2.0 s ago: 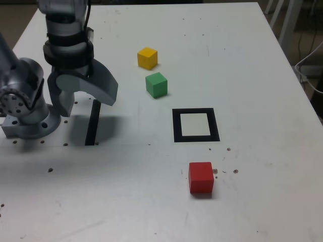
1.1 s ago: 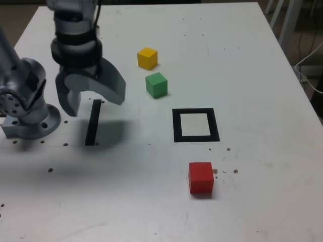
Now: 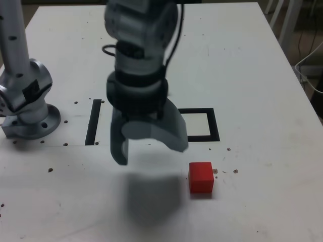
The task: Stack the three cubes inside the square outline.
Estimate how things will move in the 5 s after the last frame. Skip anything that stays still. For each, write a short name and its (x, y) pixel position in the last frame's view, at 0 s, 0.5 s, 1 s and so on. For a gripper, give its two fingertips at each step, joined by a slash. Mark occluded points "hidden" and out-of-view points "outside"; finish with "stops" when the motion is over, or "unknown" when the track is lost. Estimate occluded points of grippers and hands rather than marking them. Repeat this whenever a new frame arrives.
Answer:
red cube: (201, 177) (201, 177) (201, 177) (201, 177) (201, 177) (195, 177) (186, 156) (189, 122) (193, 116) (194, 119) (195, 123)
gripper: (179, 153)/(126, 151) (201, 179)/(146, 175) (222, 194)/(168, 188) (223, 189)/(178, 184) (198, 191)/(184, 189) (198, 192)/(184, 190) (191, 172)/(177, 170) (193, 134)/(180, 132) (198, 128)/(185, 127) (199, 130)/(187, 128) (225, 139)/(182, 133)

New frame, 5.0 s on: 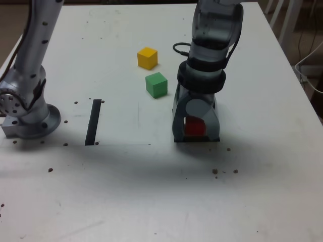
yellow cube: (147, 58) (147, 58) (147, 58) (147, 58) (147, 58) (147, 58) (147, 58) (148, 59) (147, 59) (147, 59) (155, 65)
gripper: (225, 139)/(182, 133) (224, 122)/(179, 117) (205, 94)/(162, 93) (188, 65)/(150, 68) (175, 57)/(141, 60) (162, 54)/(133, 61) (163, 60)/(137, 66) (150, 69)/(139, 71) (147, 69)/(140, 71) (147, 69)/(139, 70) (156, 66)/(147, 67)

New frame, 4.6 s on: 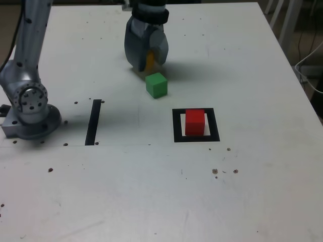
yellow cube: (146, 58) (158, 67) (169, 75) (180, 85) (188, 98) (193, 103) (195, 106) stops
gripper: (147, 68)/(140, 69) (158, 66)/(148, 67) (170, 79)/(159, 78) (186, 100)/(174, 98) (191, 113)/(179, 111) (196, 117)/(184, 114) (215, 123)/(186, 117) (226, 126)/(181, 117) (222, 89)/(175, 86) (181, 76)/(140, 77) (175, 85)/(138, 86)

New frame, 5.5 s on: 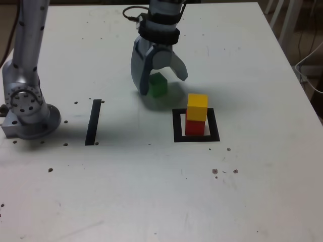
green cube: (156, 85) (159, 85) (159, 85) (164, 82) (177, 73) (187, 69) (193, 76) (195, 86) (195, 90) stops
gripper: (173, 91)/(143, 91) (160, 95)/(151, 95) (160, 96)/(151, 95) (164, 92)/(153, 92) (180, 84)/(169, 83) (191, 79)/(179, 78) (197, 89)/(184, 86) (198, 100)/(186, 96) (203, 106)/(185, 100) (228, 112)/(181, 99) (228, 92)/(180, 82)

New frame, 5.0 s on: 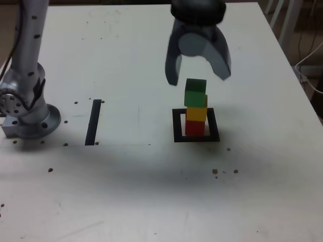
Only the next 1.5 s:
gripper: (227, 89)/(179, 80) (198, 69)/(149, 62) (152, 73)/(105, 69) (114, 98)/(68, 92)

